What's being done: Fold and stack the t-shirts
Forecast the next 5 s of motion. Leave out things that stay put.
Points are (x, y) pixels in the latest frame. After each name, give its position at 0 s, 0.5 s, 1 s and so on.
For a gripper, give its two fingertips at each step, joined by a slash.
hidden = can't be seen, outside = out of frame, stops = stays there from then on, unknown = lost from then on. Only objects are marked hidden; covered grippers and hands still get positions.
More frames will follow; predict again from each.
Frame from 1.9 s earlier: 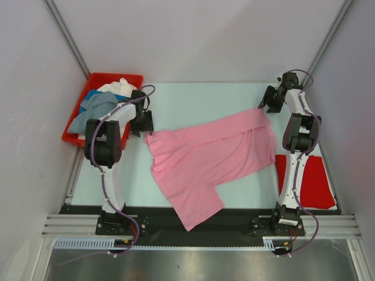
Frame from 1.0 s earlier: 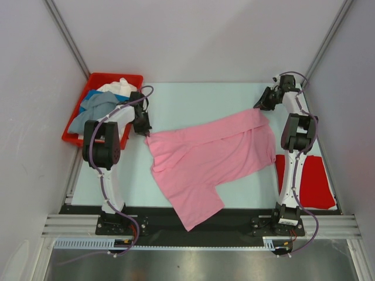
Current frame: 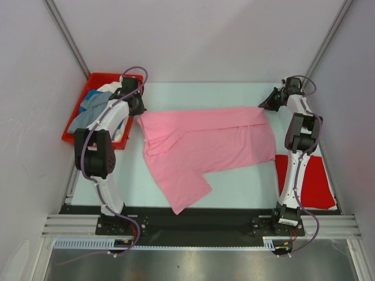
pink t-shirt: (203, 145) (201, 139) (200, 133) stops
robot's left gripper: (140, 113)/(140, 113) (142, 108)/(142, 108) (138, 97)/(142, 97) (134, 93)/(148, 91) (143, 119)/(154, 119) (148, 138)/(155, 137) (155, 137)/(159, 136) (158, 138)/(164, 136) (156, 133)/(163, 131) (152, 134)/(159, 131) (151, 134)/(160, 131)
robot's right gripper: (261, 107)/(261, 107) (261, 105)/(261, 105) (259, 100)/(261, 102) (277, 94)/(287, 101) (211, 110)/(219, 116) (180, 120)/(182, 122) (180, 123)/(180, 123) (175, 131)/(175, 131) (170, 126)/(170, 126) (161, 117)/(161, 117) (167, 121)/(169, 123)

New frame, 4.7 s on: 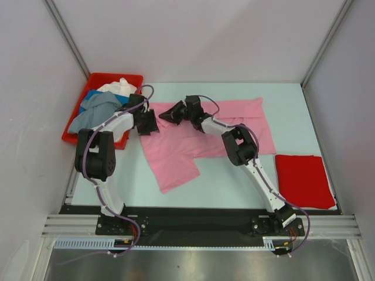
robot's left gripper: (151, 134)/(159, 131) (152, 134)/(160, 132) (150, 134)/(159, 131) (147, 135)/(157, 132) (145, 135)/(155, 132) (145, 136)/(155, 134) (148, 138)/(154, 136) (147, 138)/(154, 135) (149, 134)/(154, 132) (152, 125)/(162, 121) (163, 121)/(172, 117)
robot's right gripper: (160, 116)/(160, 117) (170, 120)/(173, 123) (167, 126)/(170, 130) (166, 124)/(169, 127) (169, 127)/(169, 127) (172, 127)/(172, 127) (179, 133)/(180, 134) (188, 132)/(191, 134) (189, 133)/(192, 135) (190, 136)/(192, 138) (189, 137)/(192, 140)

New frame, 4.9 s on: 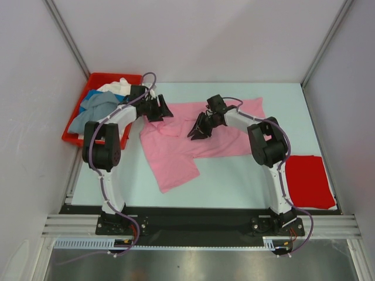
robot's left gripper: (163, 119)/(173, 116) (147, 125)/(156, 121) (144, 134)/(149, 131) (142, 136)/(148, 133) (144, 133)/(149, 130) (144, 132)/(148, 130) (141, 126)/(148, 123) (144, 129)/(150, 127) (147, 128)/(148, 128) (148, 132)/(149, 131) (147, 133)/(147, 133)
robot's right gripper: (189, 136)/(192, 139) (190, 138)/(193, 141) (189, 139)/(192, 141) (181, 133)/(185, 137) (180, 133)/(183, 136) (178, 135)/(182, 138) (178, 135)/(182, 138) (179, 134)/(183, 138) stops

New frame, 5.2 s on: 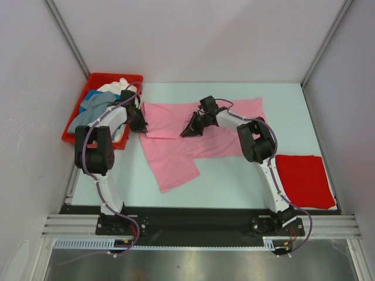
robot's left gripper: (147, 132)/(147, 132) (144, 140)/(148, 138) (144, 118)/(150, 115) (154, 107)/(160, 104) (154, 111)/(158, 108) (153, 115)/(157, 112) (152, 115)/(155, 112) (153, 109)/(164, 103) (149, 110)/(162, 106) (141, 149)/(152, 146) (132, 150)/(144, 146)
robot's right gripper: (182, 136)/(182, 136) (187, 135)/(189, 137) (242, 104)/(246, 109) (259, 96)/(264, 103) (257, 99)/(261, 103) (258, 97)/(258, 97) (262, 94)/(262, 94) (268, 92)/(273, 99) (275, 111)/(282, 118) (271, 146)/(275, 151) (272, 147)/(275, 152)

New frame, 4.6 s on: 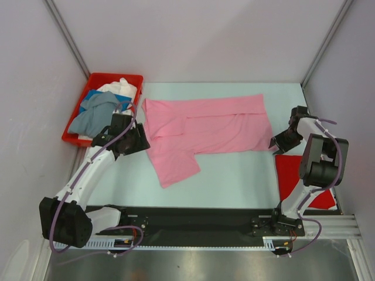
pink t-shirt: (202, 131) (202, 131) (202, 131) (202, 131) (202, 131) (202, 131) (202, 131) (200, 131) (200, 128) (200, 124) (201, 120)
robot's left gripper: (136, 150)/(149, 146) (131, 151)/(143, 146) (136, 152)/(144, 149) (146, 165)/(154, 162) (152, 158)/(159, 155) (153, 161)/(160, 157) (156, 161)/(158, 160) (151, 162)/(151, 162) (149, 147)/(149, 147) (148, 133)/(148, 133) (148, 119)/(148, 119)
robot's right gripper: (270, 148)/(274, 153) (273, 147)/(276, 152) (275, 149)/(275, 149) (273, 148)/(273, 148) (272, 146)/(272, 146) (271, 146)/(271, 146) (270, 145)/(270, 145) (269, 144)/(269, 144) (275, 136)/(275, 136) (270, 127)/(270, 127) (268, 118)/(268, 118)

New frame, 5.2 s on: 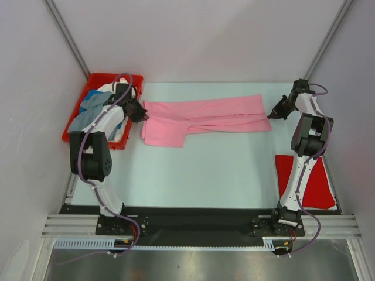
pink t-shirt: (201, 118) (201, 117) (202, 116) (202, 115) (202, 115) (202, 115) (202, 115) (202, 115) (202, 116) (204, 119) (204, 125)
robot's left gripper: (147, 118)/(147, 118) (149, 116)/(149, 116) (149, 116)/(149, 116) (149, 114)/(150, 113) (140, 118)/(150, 112) (144, 132)/(153, 126) (142, 137)/(151, 131) (140, 137)/(148, 131) (144, 136)/(147, 134) (145, 137)/(145, 137) (144, 141)/(145, 141)
robot's right gripper: (269, 118)/(269, 118) (268, 112)/(268, 112) (267, 110)/(267, 110) (267, 108)/(268, 110) (272, 115)/(278, 122) (267, 118)/(274, 127) (266, 121)/(271, 127) (264, 124)/(267, 128) (265, 124)/(267, 127) (268, 133)/(268, 133) (270, 142)/(271, 142)

